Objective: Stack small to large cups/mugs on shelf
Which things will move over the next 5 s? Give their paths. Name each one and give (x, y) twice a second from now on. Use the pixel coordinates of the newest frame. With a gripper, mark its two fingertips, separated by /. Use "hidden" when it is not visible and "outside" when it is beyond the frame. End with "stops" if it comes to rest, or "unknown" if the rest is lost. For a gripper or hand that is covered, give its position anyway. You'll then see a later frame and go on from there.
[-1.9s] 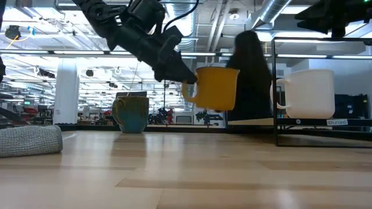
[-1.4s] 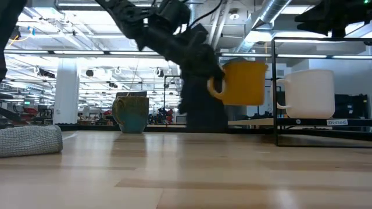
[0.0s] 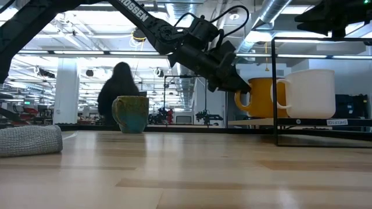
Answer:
yellow mug: (264, 98) (268, 98) (273, 98) (277, 99) stops
robot's left gripper: (248, 90)/(250, 89) (258, 88)/(261, 86) (262, 92)/(264, 90) (261, 94)/(264, 93) stops

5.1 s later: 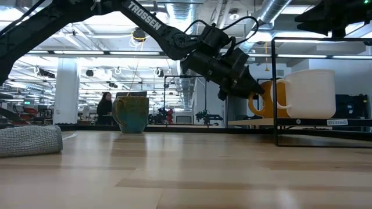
robot's left gripper: (259, 97)/(264, 92) (251, 106)/(259, 100) (221, 111)/(226, 107) (182, 86)/(184, 79) (165, 58)/(171, 50) (133, 66)/(143, 58) (113, 83)/(128, 77) (110, 85)/(125, 79) (108, 89)/(123, 82) (113, 102)/(129, 97) (115, 109)/(131, 105)

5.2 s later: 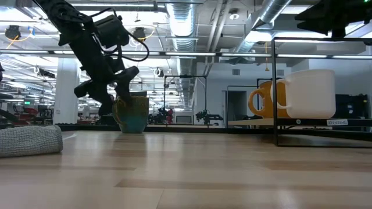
teal and brown glazed mug: (131, 114) (131, 114) (130, 114) (130, 114) (127, 113) (125, 111) (124, 111) (146, 105) (169, 101) (191, 97) (212, 93)
robot's left gripper: (116, 109)/(129, 106) (119, 105)/(125, 104) (117, 103)/(120, 103) (114, 105)/(117, 104) (113, 105)/(116, 105) (111, 91)/(113, 91) (108, 95)/(110, 95) (129, 89)/(131, 89) (153, 84)/(155, 83) (189, 92)/(190, 91) (197, 79)/(199, 79)

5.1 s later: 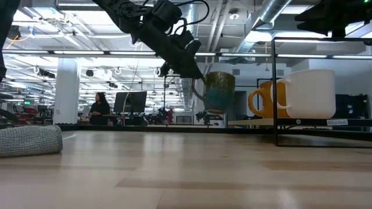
teal and brown glazed mug: (217, 92) (221, 83) (226, 74) (237, 88) (248, 96) (252, 98) (254, 98) (252, 101) (254, 101) stops
robot's left gripper: (200, 77)/(201, 76) (205, 68)/(206, 68) (208, 60)/(210, 59) (223, 66)/(225, 65) (237, 77)/(238, 76) (238, 80)/(240, 79) (235, 89)/(237, 88) (233, 97)/(235, 97) (238, 91)/(240, 90) stops

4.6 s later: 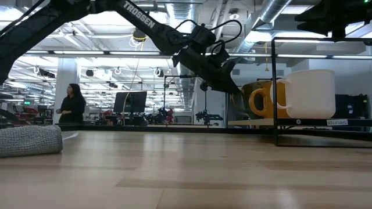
robot's left gripper: (237, 92)/(239, 92) (239, 91)/(241, 91) (240, 90)/(242, 89) (241, 89)/(244, 87) (237, 88)/(243, 86) (238, 87)/(243, 85) (240, 84)/(245, 82) (238, 83)/(244, 81) (233, 61)/(238, 58) (199, 25)/(203, 20) (157, 25)/(160, 18)

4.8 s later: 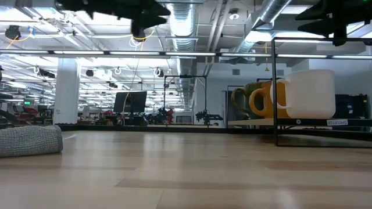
robot's left gripper: (168, 20)/(172, 14) (154, 34)/(157, 27) (154, 36)/(157, 29) (152, 46)/(156, 40) (151, 50)/(155, 44) (151, 50)/(155, 44) (151, 53)/(154, 47) stops
robot's right gripper: (296, 19)/(299, 29) (286, 21)/(292, 31) (278, 22)/(287, 30) (270, 54)/(280, 58) (265, 74)/(274, 78) (263, 82)/(272, 85) (266, 85)/(273, 87) (273, 87)/(278, 88) (274, 87)/(279, 87) (280, 87)/(285, 87) (278, 87)/(284, 87)

